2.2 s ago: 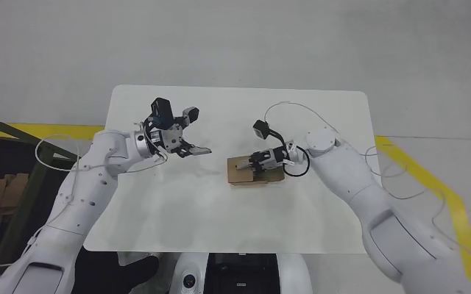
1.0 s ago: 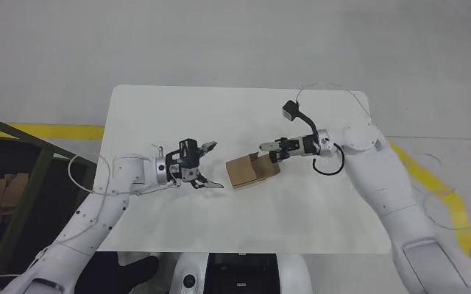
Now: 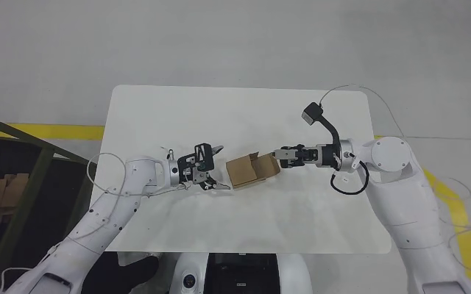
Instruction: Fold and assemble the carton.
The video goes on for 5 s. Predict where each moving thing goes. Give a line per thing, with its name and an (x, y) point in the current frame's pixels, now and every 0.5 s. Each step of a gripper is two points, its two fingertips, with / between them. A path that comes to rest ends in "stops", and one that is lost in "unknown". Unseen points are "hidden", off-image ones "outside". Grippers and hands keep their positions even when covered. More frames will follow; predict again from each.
robot's left gripper: (222, 146)/(229, 190) (221, 157)/(229, 201) (225, 154)/(234, 195) (233, 148)/(239, 189) (232, 145)/(236, 186) (234, 145)/(237, 186) (233, 143)/(237, 183) (234, 144)/(237, 185) stops
robot's right gripper: (275, 155)/(276, 157) (275, 155)/(276, 157) (275, 155)/(276, 157) (275, 155)/(276, 157) (275, 155)/(276, 157) (264, 171)/(269, 172) (255, 184)/(255, 184) (255, 191)/(255, 191) (259, 191)/(260, 191) (265, 180)/(265, 180) (263, 177)/(263, 177)

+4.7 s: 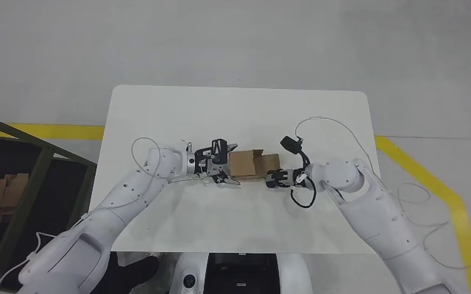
robot's right gripper: (264, 178)/(264, 178) (264, 177)/(264, 177) (266, 174)/(266, 174) (257, 171)/(257, 171) (250, 168)/(250, 168) (270, 160)/(270, 161) (269, 151)/(270, 151) (253, 161)/(253, 161) (249, 160)/(250, 160) (272, 156)/(273, 157) (271, 170)/(271, 170)

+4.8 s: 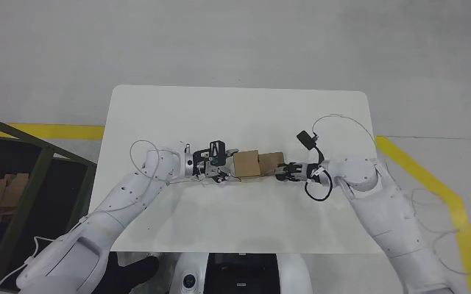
robot's right gripper: (274, 171)/(274, 171) (262, 167)/(262, 167) (255, 164)/(255, 164) (269, 160)/(269, 160) (296, 166)/(296, 166) (276, 167)/(276, 167) (269, 165)/(269, 165) (267, 161)/(270, 163) (265, 161)/(269, 164) (263, 162)/(267, 165) (262, 163)/(264, 167)

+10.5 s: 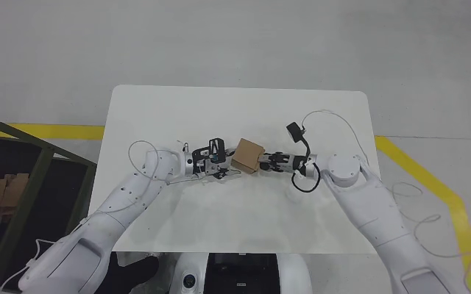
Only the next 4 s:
robot's left gripper: (237, 151)/(240, 175) (233, 149)/(237, 173) (232, 136)/(237, 176) (242, 135)/(247, 175) (244, 135)/(249, 174) (240, 133)/(246, 172) (224, 131)/(231, 171) (193, 120)/(206, 158) (164, 105)/(185, 136)
robot's right gripper: (257, 158)/(259, 160) (262, 156)/(266, 161) (263, 155)/(267, 160) (260, 156)/(264, 160) (254, 156)/(258, 161) (261, 150)/(270, 161) (278, 142)/(290, 150) (306, 125)/(322, 129) (321, 108)/(342, 112)

